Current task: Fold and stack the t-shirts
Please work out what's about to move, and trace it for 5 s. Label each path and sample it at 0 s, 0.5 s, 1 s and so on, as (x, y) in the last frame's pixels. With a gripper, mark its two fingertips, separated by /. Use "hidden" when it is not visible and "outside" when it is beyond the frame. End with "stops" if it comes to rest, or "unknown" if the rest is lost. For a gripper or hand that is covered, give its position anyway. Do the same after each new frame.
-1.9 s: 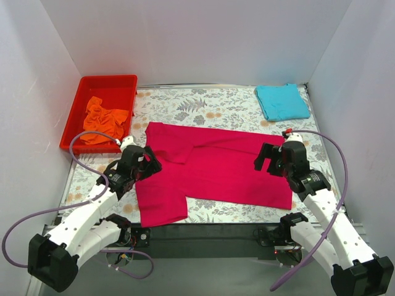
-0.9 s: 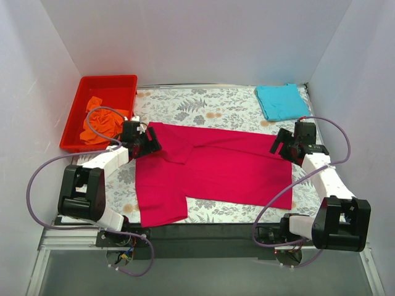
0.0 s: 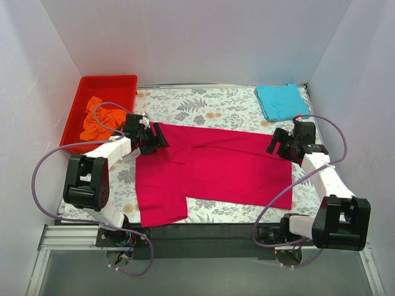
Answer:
robot's left gripper: (157, 151)/(169, 145) (157, 157)/(164, 153) (156, 158)/(158, 157) (145, 166)/(150, 164) (164, 157)/(176, 157) (177, 159)/(186, 161) (182, 163)/(185, 164) (185, 166)/(188, 166) (172, 152)/(186, 151) (156, 147)/(166, 144) (156, 150)/(164, 146)
robot's right gripper: (268, 150)/(285, 156) (268, 150)/(285, 156) (267, 150)/(284, 156) (267, 151)/(285, 156) (266, 153)/(284, 157) (266, 153)/(283, 157) (266, 153)/(283, 157) (267, 153)/(285, 157) (277, 150)/(291, 156) (280, 153)/(289, 158) (285, 155)/(287, 157)

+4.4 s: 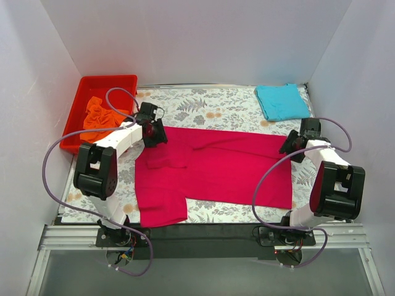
magenta t-shirt: (207, 170) (207, 170) (207, 170) (207, 170) (207, 170) (208, 167) (212, 159) (212, 156) stops
robot's left gripper: (156, 146)/(166, 142) (156, 150)/(165, 147) (155, 150)/(163, 146) (150, 145)/(163, 140) (147, 131)/(159, 127) (147, 131)/(155, 128) (151, 120)/(158, 117) (145, 128)/(161, 120) (136, 167)/(151, 158) (138, 171)/(150, 163) (142, 167)/(145, 165)
robot's right gripper: (281, 153)/(290, 158) (283, 155)/(288, 158) (289, 157)/(290, 158) (287, 145)/(297, 150) (282, 141)/(292, 144) (282, 141)/(288, 143) (292, 133)/(293, 133) (291, 129)/(307, 136) (285, 168)/(300, 176) (282, 181)/(295, 189) (280, 184)/(294, 192)

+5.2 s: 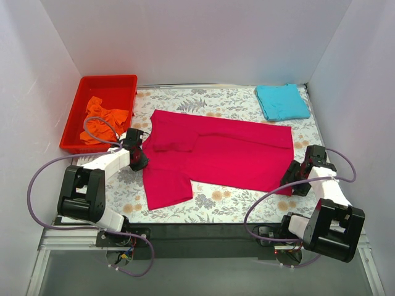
magenta t-shirt: (212, 155) (212, 155) (212, 155) (214, 150) (215, 145) (216, 143) stops
robot's left gripper: (142, 167)/(145, 166) (143, 167)/(145, 166) (142, 167)/(144, 166) (146, 151)/(148, 150) (145, 144)/(147, 143) (147, 137)/(148, 135) (148, 137)/(149, 136) (149, 137)/(151, 136) (147, 137)/(153, 133) (139, 149)/(151, 139) (143, 152)/(153, 144)
robot's right gripper: (282, 186)/(293, 193) (287, 190)/(289, 191) (289, 187)/(290, 188) (295, 167)/(296, 168) (293, 160)/(294, 160) (292, 158)/(294, 159) (293, 155)/(294, 156) (293, 153)/(294, 153) (288, 148)/(298, 153) (287, 159)/(299, 168) (284, 167)/(293, 177)

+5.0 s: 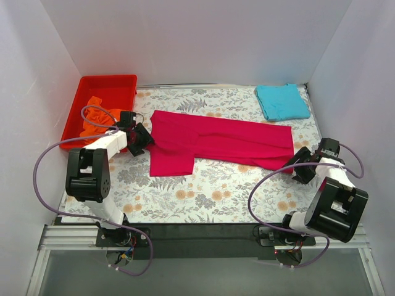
robot's left gripper: (143, 152)/(153, 144) (147, 149)/(151, 146) (145, 150)/(150, 146) (139, 161)/(153, 152) (149, 177)/(159, 173) (155, 165)/(157, 164) (170, 123)/(172, 122) (177, 114)/(179, 113) (177, 112)/(179, 111) (173, 109)/(174, 108) (173, 109)/(175, 108)
robot's right gripper: (284, 167)/(293, 177) (288, 170)/(290, 172) (293, 167)/(297, 172) (285, 160)/(294, 166) (281, 160)/(293, 168) (280, 160)/(292, 168) (275, 161)/(289, 168) (274, 161)/(289, 168) (274, 161)/(289, 168) (276, 154)/(292, 162) (276, 149)/(289, 158)

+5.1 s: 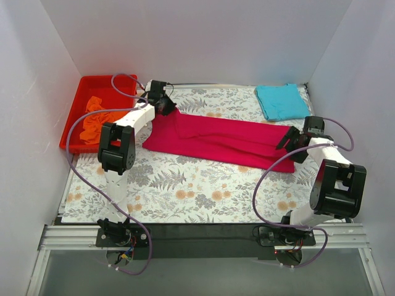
robot's left gripper: (173, 110)/(175, 108) (173, 110)/(174, 109) (172, 113)/(174, 112) (167, 123)/(178, 114) (175, 133)/(185, 127) (182, 132)/(192, 126) (198, 124)/(208, 118) (175, 127)/(185, 121) (149, 140)/(156, 136) (147, 142)/(155, 136) (164, 108)/(171, 105)
robot's right gripper: (277, 149)/(289, 158) (281, 151)/(286, 155) (286, 150)/(292, 156) (288, 142)/(299, 152) (280, 151)/(292, 160) (279, 152)/(291, 161) (277, 153)/(289, 161) (265, 153)/(278, 159) (272, 161)/(284, 168) (278, 163)/(289, 172) (260, 160)/(273, 163)

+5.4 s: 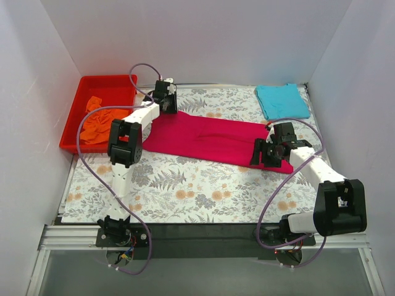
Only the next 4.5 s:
robot's left gripper: (172, 111)/(177, 111) (173, 108)/(179, 108) (175, 110)/(177, 110) (175, 110)/(177, 110) (174, 109)/(176, 109) (174, 132)/(176, 132) (169, 138)/(172, 138) (174, 130)/(182, 128) (175, 140)/(183, 138) (192, 127)/(195, 126)

